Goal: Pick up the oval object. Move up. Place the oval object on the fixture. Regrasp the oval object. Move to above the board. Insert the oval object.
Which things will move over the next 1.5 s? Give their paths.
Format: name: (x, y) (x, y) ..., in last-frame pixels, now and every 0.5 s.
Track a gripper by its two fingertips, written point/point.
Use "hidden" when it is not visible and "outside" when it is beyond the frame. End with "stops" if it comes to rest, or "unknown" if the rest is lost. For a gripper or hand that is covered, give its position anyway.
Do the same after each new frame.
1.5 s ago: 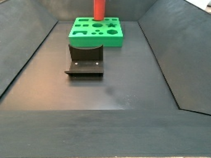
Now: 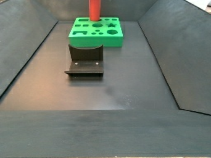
red oval peg: (95, 8) (96, 9) (98, 11) (100, 12)
gripper: outside outside outside (100, 3)/(99, 5)

